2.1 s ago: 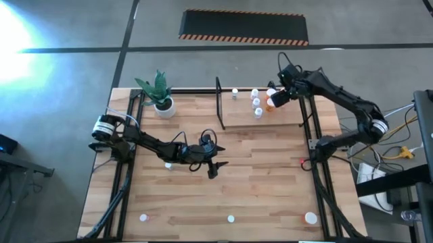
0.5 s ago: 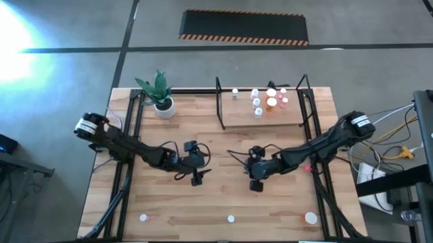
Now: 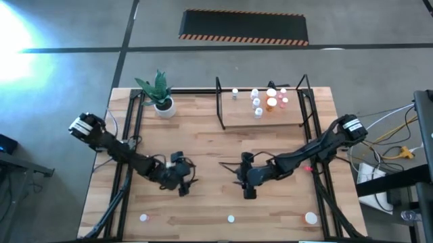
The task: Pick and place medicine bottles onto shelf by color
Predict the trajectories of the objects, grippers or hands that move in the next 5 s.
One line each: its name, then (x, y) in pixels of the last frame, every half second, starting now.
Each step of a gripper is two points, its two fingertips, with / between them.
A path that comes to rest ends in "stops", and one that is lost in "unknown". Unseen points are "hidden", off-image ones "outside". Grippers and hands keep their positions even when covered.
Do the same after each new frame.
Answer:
green bottle with white cap: hidden hidden (170, 166) (171, 167) (170, 162) (169, 153) (168, 145) hidden hidden hidden hidden
robot's left gripper: (196, 167)/(199, 179) (180, 165)/(182, 177) (164, 166)/(169, 176) (165, 162)/(170, 172) (170, 161)/(174, 172) (172, 164)/(175, 170) (179, 167)/(180, 171) (174, 145)/(176, 148) (161, 138)/(172, 142) (163, 136)/(173, 135) (169, 135)/(176, 135)
robot's right gripper: (233, 181)/(233, 173) (241, 179)/(241, 173) (247, 173)/(248, 168) (247, 172)/(248, 168) (247, 171)/(248, 167) (247, 170)/(248, 167) (254, 176)/(254, 174) (255, 179)/(256, 176) (254, 173)/(255, 170) stops

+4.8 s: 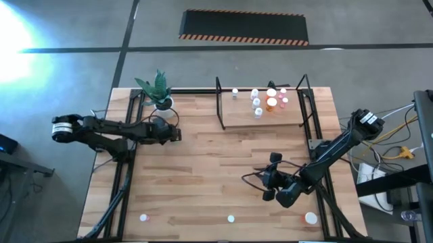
green bottle with white cap: hidden hidden (202, 145) (210, 147) hidden hidden hidden (232, 164) (232, 163) (233, 163) (241, 161)
robot's left gripper: (166, 136)/(174, 135) (173, 134)/(176, 134) (194, 137)/(195, 138) (211, 148)/(211, 149) (207, 145)/(212, 153) (209, 144)/(212, 148) (228, 153)/(229, 156) (236, 161)/(236, 165) (236, 161)/(236, 165) (236, 161)/(236, 164) (229, 143)/(231, 155)
robot's right gripper: (254, 172)/(255, 170) (255, 175)/(255, 173) (263, 181)/(264, 178) (255, 173)/(256, 170) (250, 171)/(253, 164) (252, 173)/(253, 166) (248, 176)/(250, 169) (243, 168)/(245, 160) (238, 166)/(240, 158) (236, 165)/(237, 159) (242, 157)/(243, 153)

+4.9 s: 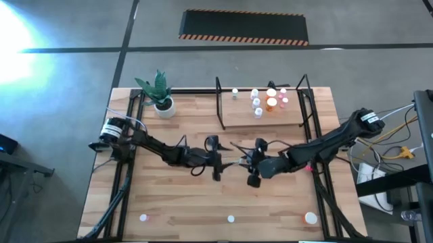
green bottle with white cap: (241, 161) hidden hidden hidden hidden (235, 103) stops
robot's left gripper: (234, 150)/(235, 161) (211, 142)/(216, 154) (209, 149)/(214, 162) (210, 150)/(215, 162) (210, 151)/(215, 164) stops
robot's right gripper: (240, 162)/(241, 158) (234, 123)/(236, 119) (237, 104)/(239, 101) (235, 100)/(238, 96) (234, 94)/(238, 88) (243, 141)/(243, 136) (260, 189)/(259, 185) (252, 217)/(249, 208) (234, 220)/(230, 210) (231, 223)/(227, 215) (231, 223)/(227, 214)

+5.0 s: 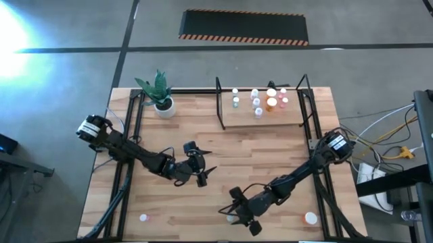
green bottle with white cap: (231, 219) (231, 219) (231, 221) (230, 169) (234, 131) (236, 111) stops
robot's left gripper: (212, 153)/(216, 166) (212, 153)/(216, 166) (212, 153)/(216, 166) (212, 153)/(216, 166) (212, 153)/(216, 166) (212, 153)/(216, 166) (212, 153)/(216, 166) (212, 153)/(216, 166) (212, 153)/(216, 166) (192, 183)/(192, 198) (140, 216)/(146, 229)
robot's right gripper: (231, 223)/(227, 214) (229, 227)/(224, 218) (229, 225)/(226, 220) (226, 173)/(226, 168) (232, 115)/(234, 112) (233, 110)/(235, 107) (233, 108)/(236, 106) (232, 109)/(236, 105) (238, 106)/(241, 101) (244, 143)/(245, 138) (241, 147)/(241, 143)

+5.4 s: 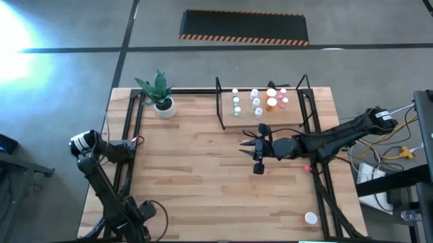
pink bottle with white cap: hidden hidden hidden hidden (242, 169) (251, 169) (253, 169) (254, 169) (255, 168) (262, 161) (281, 133)
robot's left gripper: (134, 219)/(140, 232) (141, 214)/(145, 222) (142, 215)/(144, 220) (173, 200)/(174, 204) (231, 168)/(230, 172) (250, 164)/(249, 168) (250, 164)/(249, 169) (250, 164)/(249, 169) (251, 164)/(250, 169) (250, 160)/(248, 169) (235, 164)/(235, 174)
robot's right gripper: (241, 147)/(241, 143) (241, 147)/(241, 144) (242, 148)/(242, 145) (255, 162)/(255, 159) (271, 178)/(271, 176) (273, 177)/(274, 175) (264, 176)/(266, 167) (252, 175)/(254, 166) (249, 172)/(251, 164) (255, 166)/(256, 163) (278, 133)/(280, 131)

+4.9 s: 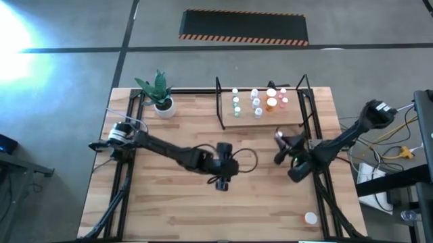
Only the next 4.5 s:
pink bottle with white cap: (279, 136) (288, 119) (288, 118) (287, 117) (287, 117) (286, 119) hidden hidden hidden hidden
robot's left gripper: (236, 160)/(236, 169) (235, 174)/(235, 184) stops
robot's right gripper: (274, 140)/(276, 138) (285, 118)/(288, 117) (286, 116)/(289, 115) (284, 116)/(288, 116) (284, 116)/(287, 116) (280, 120)/(287, 118) (281, 121)/(290, 118) (283, 125)/(288, 123) (288, 119)/(288, 119) (286, 124)/(286, 124)

